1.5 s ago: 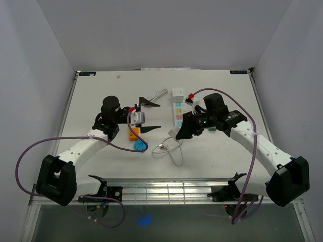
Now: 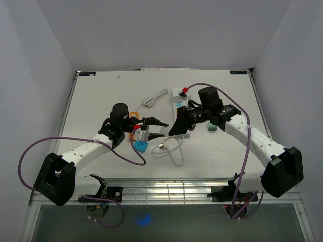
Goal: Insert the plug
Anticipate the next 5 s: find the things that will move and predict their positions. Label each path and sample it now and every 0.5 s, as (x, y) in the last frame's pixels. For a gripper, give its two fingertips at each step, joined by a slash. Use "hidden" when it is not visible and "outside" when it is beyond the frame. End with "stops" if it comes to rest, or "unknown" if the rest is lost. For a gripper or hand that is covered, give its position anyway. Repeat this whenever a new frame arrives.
white charger plug: (166, 131) (167, 133) (168, 134) (173, 126) (179, 112) (179, 106) (174, 104) (176, 103) (178, 104) stops
robot's left gripper: (169, 126)/(167, 135) (169, 128)/(167, 136) (170, 131)/(169, 139) (175, 119)/(175, 126) (178, 109)/(179, 115) (177, 104)/(178, 110) (172, 102)/(173, 108) (175, 102)/(176, 107) (177, 104)/(178, 109) stops
robot's right gripper: (168, 134)/(172, 131) (168, 133)/(173, 131) (167, 124)/(174, 120) (176, 116)/(186, 112) (183, 107)/(193, 104) (187, 102)/(194, 101) (185, 104)/(192, 103) (185, 104)/(190, 103) (185, 105)/(190, 104) stops

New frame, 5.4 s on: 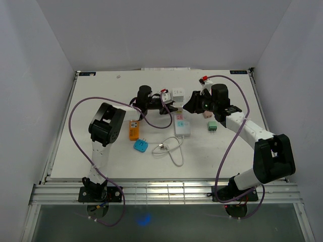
robot's left gripper: (177, 104)/(178, 109) (177, 104)/(178, 109) (177, 104)/(178, 109) (177, 105)/(178, 110) (177, 105)/(178, 110) (177, 104)/(178, 109) (177, 104)/(178, 109) (176, 106)/(178, 110) (177, 106)/(178, 110) (176, 102)/(178, 113) (171, 100)/(177, 112)
robot's right gripper: (183, 107)/(188, 106) (183, 107)/(188, 106) (183, 107)/(187, 106) (183, 107)/(187, 107) (183, 108)/(187, 107) (182, 105)/(182, 105) (179, 98)/(180, 98) (178, 104)/(178, 104) (180, 103)/(180, 103) (189, 104)/(196, 105) (200, 110)/(214, 112)

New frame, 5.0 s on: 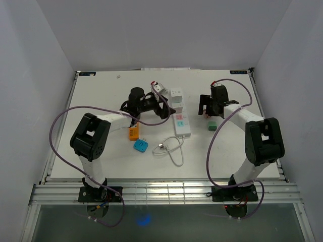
pink charger plug: (207, 114) (207, 114) (207, 112) (204, 106) (198, 102) (196, 99) (194, 99) (193, 99) (192, 100) (190, 100) (179, 100)
robot's left gripper: (168, 100)/(176, 111) (159, 96)/(170, 99) (140, 96)/(154, 95) (138, 99)/(151, 97) (159, 101)/(172, 105) (175, 101)/(188, 108) (187, 96)/(198, 105) (190, 95)/(201, 104) (195, 98)/(198, 100) (193, 98)/(196, 101) (179, 101)/(183, 103)
robot's right gripper: (201, 112)/(216, 113) (202, 111)/(215, 111) (203, 113)/(212, 113) (201, 109)/(209, 110) (194, 97)/(200, 100) (193, 93)/(196, 97) (192, 92)/(194, 97) (192, 92)/(195, 96) (193, 94)/(195, 98) (190, 93)/(194, 100) (193, 94)/(200, 102)

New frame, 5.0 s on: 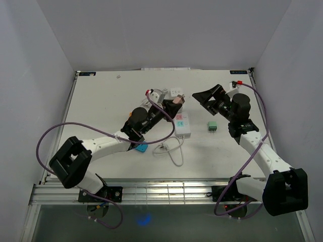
pink charger plug: (179, 100) (163, 106) (150, 112) (138, 115) (133, 115) stops
robot's left gripper: (177, 101)/(181, 103) (160, 108)/(164, 109) (147, 113)/(151, 112) (138, 116)/(142, 114) (131, 117)/(136, 116) stops
robot's right gripper: (193, 94)/(200, 102) (194, 101)/(203, 106) (194, 105)/(205, 109) (194, 107)/(205, 111) (193, 109)/(204, 112) stops

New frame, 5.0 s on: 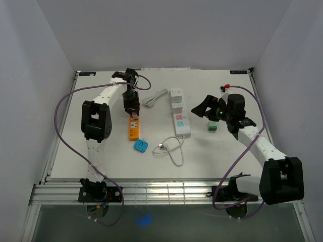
green charger plug: (212, 126) (212, 126) (212, 126) (212, 126) (212, 126) (212, 126) (209, 121) (182, 125) (162, 125) (155, 126) (154, 127)
robot's left gripper: (133, 116)/(137, 115) (129, 118)/(141, 116) (127, 115)/(142, 113) (124, 111)/(139, 108) (126, 113)/(141, 110) (128, 111)/(142, 108) (136, 114)/(148, 110) (145, 117)/(156, 113) (151, 122)/(161, 119) (152, 126)/(159, 123) (152, 125)/(158, 123)
robot's right gripper: (192, 110)/(203, 113) (192, 110)/(203, 113) (193, 110)/(204, 113) (204, 118)/(219, 122) (210, 124)/(223, 126) (209, 127)/(217, 128) (206, 122)/(213, 121) (181, 129)/(186, 124) (160, 130)/(164, 124) (155, 130)/(159, 123) (155, 130)/(159, 123)

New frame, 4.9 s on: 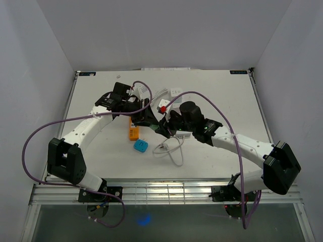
green charger plug: (154, 127) (154, 127) (153, 128) (149, 127) (144, 127) (139, 125) (135, 123) stops
robot's left gripper: (152, 125)/(159, 123) (153, 125)/(158, 123) (154, 125)/(157, 124) (151, 127)/(155, 126) (142, 124)/(146, 123) (135, 121)/(140, 120) (132, 120)/(137, 119) stops
robot's right gripper: (155, 131)/(158, 123) (155, 131)/(159, 123) (155, 132)/(158, 124) (151, 132)/(158, 118) (159, 131)/(169, 116) (175, 120)/(189, 112) (179, 120)/(195, 114) stops

